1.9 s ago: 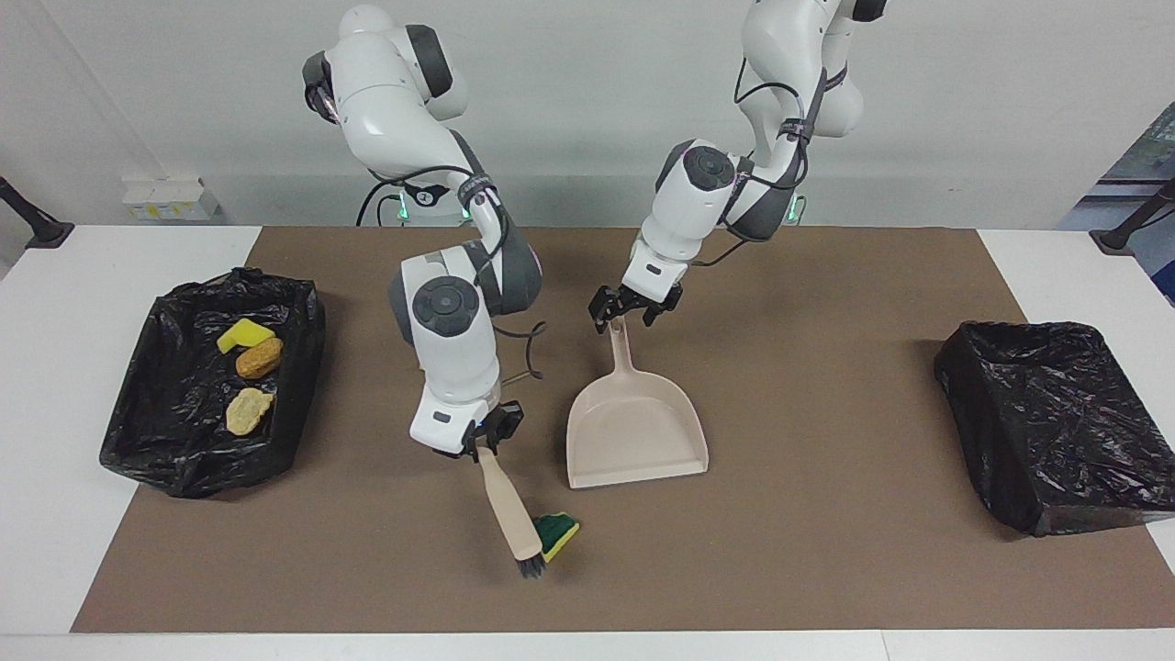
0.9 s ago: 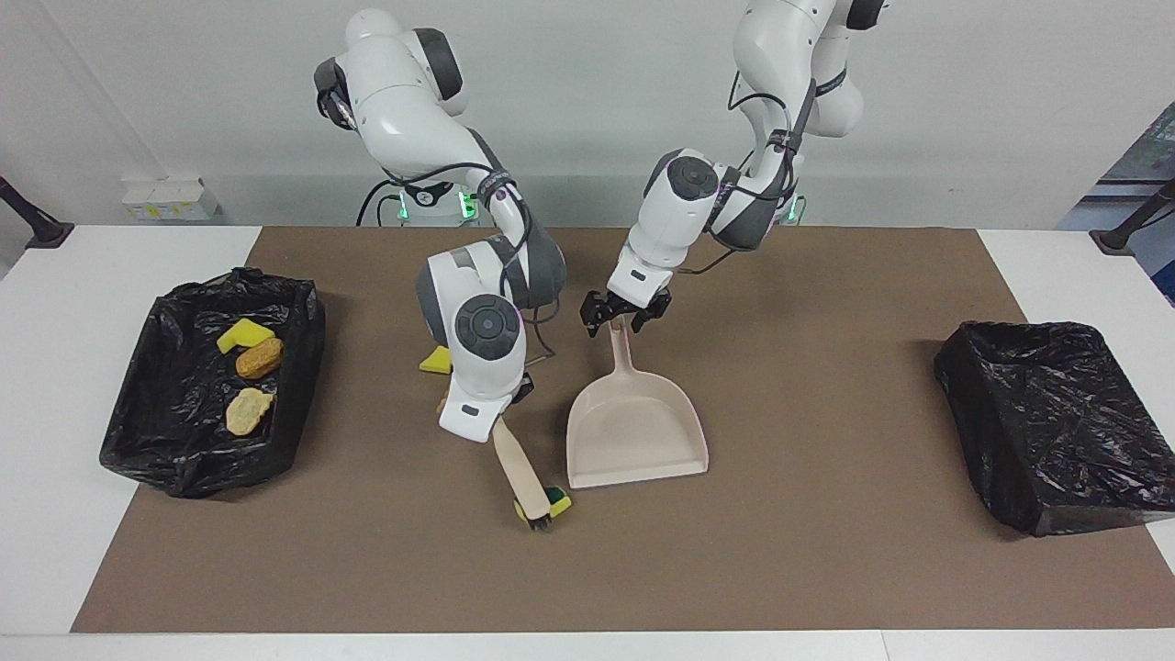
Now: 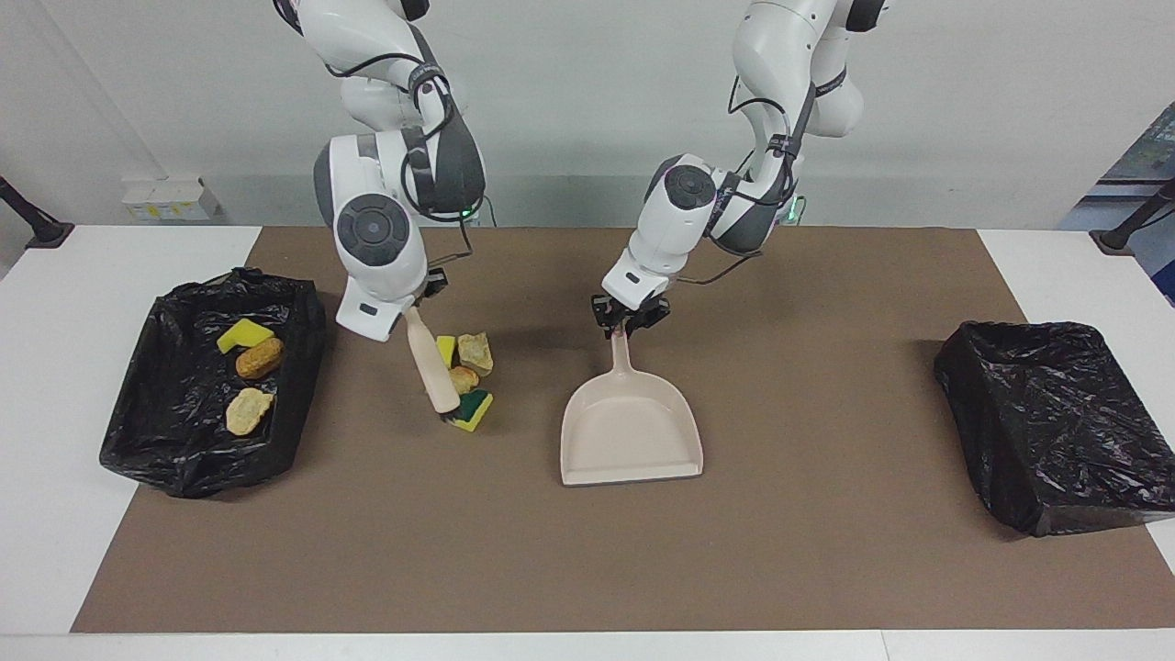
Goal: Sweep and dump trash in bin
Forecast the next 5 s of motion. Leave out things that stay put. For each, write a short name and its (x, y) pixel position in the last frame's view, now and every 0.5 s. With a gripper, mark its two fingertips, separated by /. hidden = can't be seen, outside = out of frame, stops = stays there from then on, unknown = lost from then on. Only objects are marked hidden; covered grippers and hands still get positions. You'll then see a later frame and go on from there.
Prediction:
beige hand brush: (430, 362) (392, 353) (407, 340) (436, 354) (454, 363) (494, 364) (541, 355) (552, 337) (479, 361) (462, 384) (519, 382)
beige dustpan: (630, 422) (597, 408) (598, 379) (600, 359) (604, 358) (611, 360) (611, 362) (611, 365) (611, 372) (615, 378) (618, 379)
green and yellow sponge: (468, 409) (468, 409) (468, 409) (475, 413) (489, 422) (505, 434) (518, 438) (520, 439) (520, 439) (525, 437) (564, 422)
yellow sponge with green backing: (439, 354) (439, 354) (439, 354) (455, 353) (472, 361) (511, 363) (559, 352) (582, 349) (542, 373) (538, 373) hidden
small golden croissant: (455, 382) (453, 382) (453, 382) (464, 382) (483, 389) (522, 394) (573, 382) (598, 382) (605, 390) (612, 397) (616, 398)
pale pastry piece: (476, 351) (476, 351) (476, 351) (484, 351) (502, 356) (540, 361) (580, 344) (603, 335) (600, 349) (597, 360) (599, 362)
robot's left gripper: (608, 336)/(623, 337) (636, 324)/(651, 332) (664, 315)/(675, 327) (676, 302)/(685, 315) (683, 303)/(691, 316) (687, 307)/(695, 320) (686, 309)/(694, 321) stops
robot's right gripper: (394, 303)/(409, 299) (375, 303)/(389, 301) (407, 292)/(420, 292) (445, 307)/(458, 309) (472, 325)/(485, 327) (503, 320)/(516, 321) (549, 310)/(561, 307) (533, 293)/(546, 289) (459, 316)/(472, 314) (444, 356)/(458, 354) (509, 350)/(521, 345)

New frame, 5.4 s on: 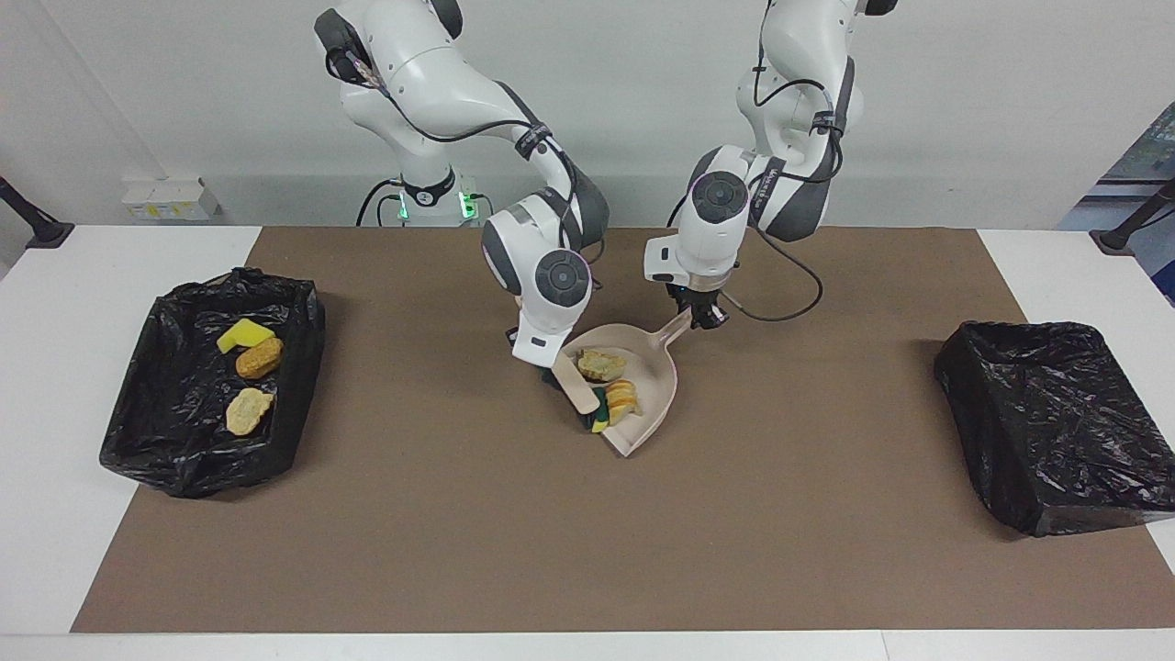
beige hand brush: (571, 380) (580, 366) (584, 341) (559, 326) (499, 319) (544, 291) (579, 280) (613, 268) (619, 263) stops
beige dustpan: (621, 380) (617, 374) (615, 373) (622, 372) (658, 370) (746, 365) (875, 355) (1002, 345) (1061, 351) (1076, 354) (1105, 362)
green and yellow sponge: (599, 409) (616, 391) (613, 387) (613, 385) (646, 381) (737, 376) (865, 364) (990, 353) (1021, 358) (1032, 364) (1066, 371)
yellow sponge with green backing: hidden (562, 349) (563, 346) (570, 340) (602, 329) (683, 323) (799, 319) (914, 316) (969, 327) (978, 332) (1005, 341)
small golden croissant: (621, 398) (639, 388) (638, 389) (643, 390) (675, 391) (766, 388) (898, 375) (1028, 362) (1087, 365) (1100, 369) (1138, 376)
pale pastry piece: (600, 364) (607, 351) (609, 350) (615, 348) (647, 342) (733, 337) (851, 328) (968, 320) (1030, 325) (1041, 329) (1072, 336)
robot's left gripper: (683, 316)/(694, 327) (685, 317)/(695, 329) (691, 321)/(700, 333) (692, 329)/(700, 342) (740, 332)/(748, 346) (877, 324)/(889, 340) (1003, 298)/(1019, 312) (1092, 279)/(1108, 293) (1148, 278)/(1166, 291) (1169, 281)/outside outside
robot's right gripper: (551, 329)/(563, 323) (547, 325)/(559, 319) (538, 285)/(550, 278) (473, 285)/(486, 281) (490, 265)/(503, 264) (558, 232)/(571, 231) (602, 232)/(613, 231) (602, 230)/(613, 230) (606, 228)/(619, 227) (583, 252)/(627, 254) (526, 309)/(574, 308)

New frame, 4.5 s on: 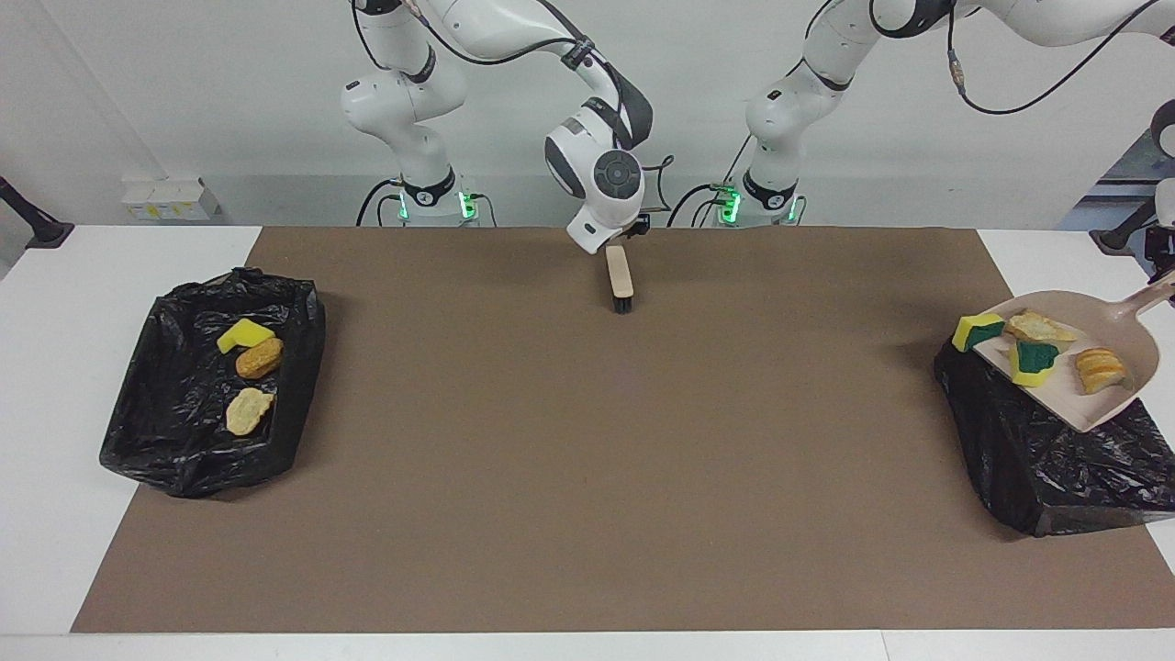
beige dustpan: (1076, 354) (1105, 362) (1123, 363) (1135, 355) (1136, 340) (1099, 356) (961, 406) (773, 439) (709, 461) (668, 457) (631, 442)
green and yellow sponge: (1032, 364) (1066, 371) (1043, 368) (1024, 365) (1017, 365) (1017, 365) hidden (1017, 365) stops
yellow sponge with green backing: (979, 332) (1006, 341) (1007, 366) (1009, 385) (1010, 389) (1010, 389) hidden (1010, 389) stops
small golden croissant: (1100, 369) (1138, 376) (1094, 381) (1060, 385) (1050, 387) (1050, 387) hidden (1050, 387) stops
pale pastry piece: (1041, 329) (1072, 336) (1061, 341) (1044, 348) (1028, 356) (1028, 356) hidden (1028, 356) stops
robot's left gripper: (1169, 281)/outside outside outside outside outside outside (1018, 342)/(1033, 358) (819, 350)/(836, 362) (712, 362)/(729, 365) (660, 365)/(676, 367) (619, 350)/(635, 352)
robot's right gripper: (583, 253)/(627, 254) (525, 309)/(574, 308) (412, 346)/(466, 336) (308, 331)/(370, 320) (258, 303)/(325, 298) (243, 257)/(313, 255) (247, 229)/(316, 228) (255, 230)/(322, 227) stops

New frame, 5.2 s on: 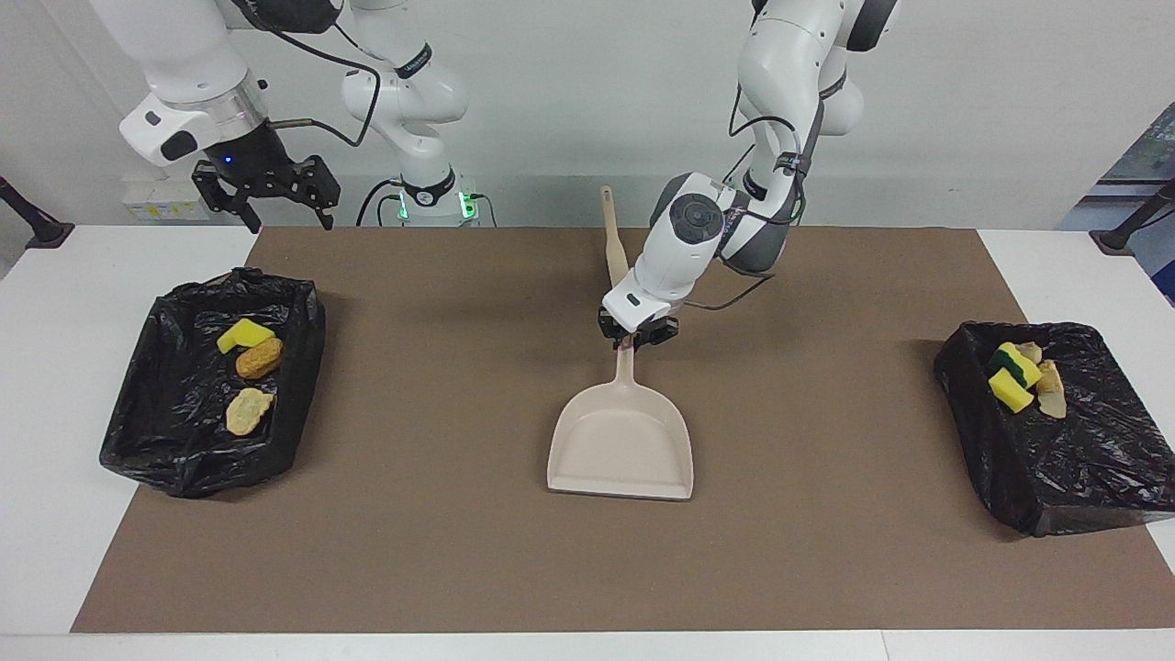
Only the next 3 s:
robot's left gripper: (616, 348)/(632, 350) (621, 344)/(657, 348) (710, 361)/(757, 357) (823, 332)/(873, 321) (906, 297)/(965, 291) (941, 270)/(1002, 263) (930, 244)/(994, 240)

